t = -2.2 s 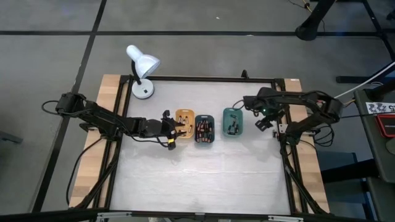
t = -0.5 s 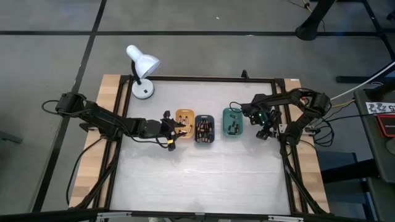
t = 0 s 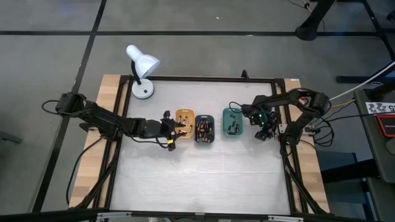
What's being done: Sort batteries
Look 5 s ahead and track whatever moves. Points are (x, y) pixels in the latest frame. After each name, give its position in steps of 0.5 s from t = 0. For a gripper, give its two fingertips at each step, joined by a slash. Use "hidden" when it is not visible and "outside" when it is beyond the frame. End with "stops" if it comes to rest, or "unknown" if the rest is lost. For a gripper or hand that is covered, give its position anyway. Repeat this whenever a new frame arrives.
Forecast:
black battery: (273, 134) hidden hidden hidden hidden (233, 117) stops
robot's left gripper: (186, 126)/(187, 133) (186, 126)/(187, 133) (186, 126)/(187, 133) (186, 126)/(187, 133) (186, 126)/(187, 133) (186, 126)/(187, 133) (190, 132)/(190, 139) (189, 135)/(189, 142) (189, 135)/(189, 142) (190, 134)/(189, 141) (196, 134)/(196, 141)
robot's right gripper: (269, 139)/(273, 133) (270, 137)/(271, 136) (263, 125)/(263, 125) (238, 119)/(238, 119) (234, 121)/(236, 115) (249, 122)/(253, 114) (267, 134)/(273, 128) (269, 136)/(274, 130) (268, 140)/(273, 134) (269, 136)/(273, 129) (254, 119)/(259, 113)

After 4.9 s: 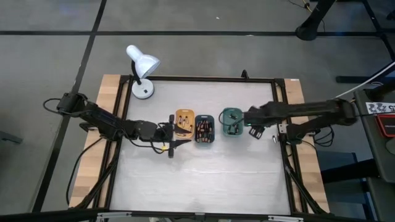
robot's left gripper: (191, 133)/(191, 140) (230, 141)/(230, 148) (256, 136)/(256, 143) (232, 125)/(231, 132) (197, 108)/(199, 114) (189, 110)/(192, 116) (189, 111)/(191, 117) (188, 111)/(191, 117) (189, 113)/(191, 119) (190, 119)/(191, 125) (193, 123)/(194, 130)
robot's right gripper: (258, 125)/(263, 118) (254, 105)/(261, 100) (261, 101)/(269, 97) (258, 108)/(265, 103) (261, 122)/(267, 117) (273, 132)/(273, 131) (273, 130)/(273, 130) (269, 138)/(269, 138) (267, 141)/(267, 141) (268, 137)/(268, 137) (272, 134)/(272, 134)

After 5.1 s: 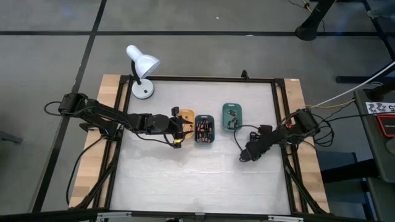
silver battery: hidden hidden hidden hidden (265, 131) (262, 127) (258, 122) (255, 118) stops
robot's right gripper: (273, 134)/(273, 134) (272, 143)/(272, 143) (281, 146)/(281, 146) (275, 144)/(275, 144) (275, 146)/(275, 146) (282, 143)/(282, 143) (281, 142)/(281, 142) (270, 139)/(270, 139) (274, 141)/(274, 141) (276, 142)/(276, 142) (279, 141)/(279, 141)

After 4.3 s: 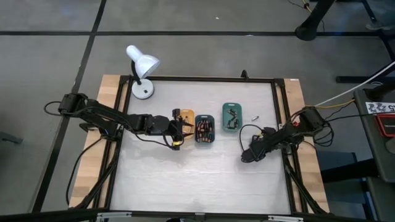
robot's right gripper: (276, 141)/(276, 141) (277, 142)/(277, 142) (279, 141)/(279, 141) (277, 139)/(277, 139) (274, 138)/(274, 138) (273, 138)/(273, 138) (278, 142)/(278, 142) (278, 138)/(278, 138) (268, 137)/(268, 137) (276, 147)/(276, 147) (277, 137)/(277, 137)

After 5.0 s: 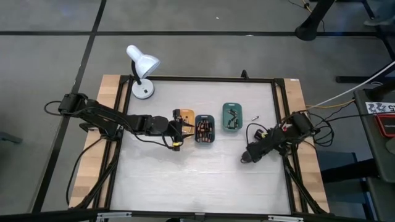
black battery: hidden hidden (256, 121) (256, 121) (256, 121) hidden hidden hidden hidden hidden (270, 125)
robot's left gripper: (194, 127)/(194, 134) (195, 128)/(195, 135) (195, 130)/(194, 137) (194, 130)/(193, 137) (190, 121)/(191, 128) (185, 109)/(186, 116) (182, 102)/(184, 109) (179, 97)/(181, 103) stops
robot's right gripper: (277, 137)/(277, 137) (263, 135)/(263, 135) (246, 129)/(246, 129) (245, 116)/(245, 116) (254, 110)/(254, 110) (256, 121)/(256, 120) (250, 123)/(253, 115) (253, 121)/(255, 112) (253, 121)/(254, 115) (252, 117)/(252, 116) (247, 109)/(247, 109)

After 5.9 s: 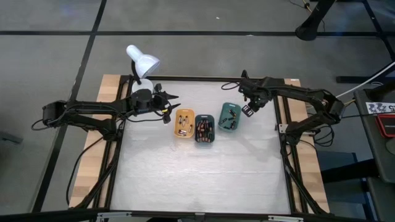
robot's right gripper: (254, 108)/(258, 105) (259, 125)/(263, 121) (266, 127)/(271, 118) (269, 128)/(271, 117) (271, 116)/(278, 106) (284, 123)/(290, 112) (270, 132)/(272, 121) (278, 132)/(277, 121) (277, 132)/(275, 121) (278, 130)/(275, 120) (275, 126)/(274, 122)

